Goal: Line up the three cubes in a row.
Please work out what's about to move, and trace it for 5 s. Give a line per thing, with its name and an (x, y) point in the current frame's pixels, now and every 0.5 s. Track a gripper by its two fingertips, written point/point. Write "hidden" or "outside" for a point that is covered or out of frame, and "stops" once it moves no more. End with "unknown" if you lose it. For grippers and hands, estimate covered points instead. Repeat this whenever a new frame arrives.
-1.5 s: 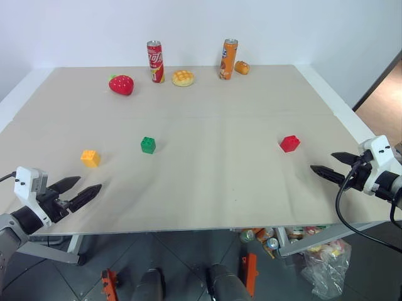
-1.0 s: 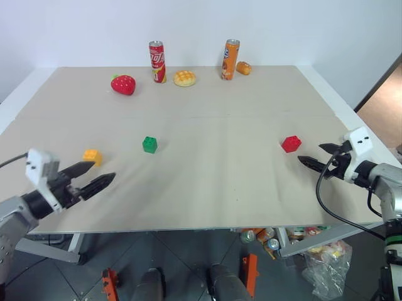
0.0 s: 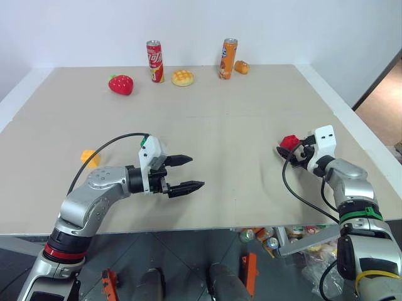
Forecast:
red cube: (290, 144) (268, 148) (246, 152) (226, 159) (221, 169) (222, 172) (222, 173) (224, 173) (224, 173) (227, 174) (227, 174)
left gripper: (193, 159)/(205, 183) (178, 154)/(189, 176) (164, 149)/(174, 168) (152, 149)/(161, 167) (148, 153)/(156, 174) (147, 156)/(152, 183) (148, 163)/(151, 191) (143, 161)/(153, 181) (137, 157)/(156, 168) (138, 156)/(158, 163) (135, 147)/(157, 154)
right gripper: (298, 139)/(276, 147) (273, 142)/(258, 151) (248, 145)/(240, 156) (227, 150)/(223, 163) (220, 161)/(219, 174) (222, 164)/(220, 177) (221, 164)/(220, 177) (225, 138)/(223, 160) (232, 108)/(227, 135) (220, 135)/(214, 159) (224, 136)/(217, 160)

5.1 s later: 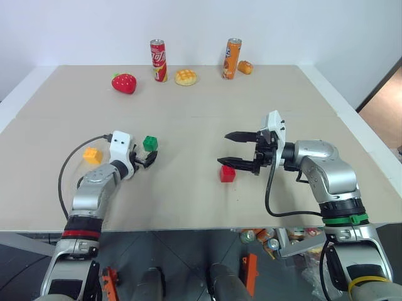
green cube: (150, 144) (157, 151) (164, 158) (171, 169) (181, 170) (190, 171) (191, 173) stops
left gripper: (136, 145)/(158, 151) (147, 150)/(164, 157) (158, 154)/(170, 164) (170, 163)/(177, 176) (180, 164)/(185, 176) (190, 165)/(194, 177) (192, 165)/(196, 185) (176, 166)/(178, 190) (138, 148)/(151, 164) (108, 142)/(132, 150) (89, 153)/(117, 156)
right gripper: (224, 136)/(217, 159) (226, 136)/(218, 159) (227, 136)/(220, 159) (231, 138)/(224, 162) (243, 143)/(235, 167) (255, 148)/(246, 173) (256, 148)/(248, 173) (253, 146)/(245, 171) (241, 140)/(232, 164) (229, 138)/(220, 163) (222, 142)/(215, 167)

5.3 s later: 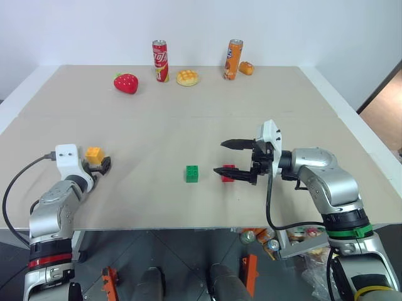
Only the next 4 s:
yellow cube: (95, 156) (110, 150) (138, 153) (158, 173) stops
left gripper: (82, 154)/(110, 157) (103, 149)/(122, 152) (136, 153)/(149, 158) (157, 169)/(166, 180) (158, 170)/(166, 182) (158, 171)/(166, 184) (156, 169)/(163, 184) (155, 164)/(156, 187) (117, 137)/(128, 155)
right gripper: (220, 144)/(213, 169) (223, 145)/(216, 171) (223, 143)/(222, 175) (218, 144)/(216, 177) (220, 147)/(218, 179) (223, 150)/(219, 181) (223, 150)/(219, 180) (222, 145)/(219, 176) (220, 142)/(215, 171)

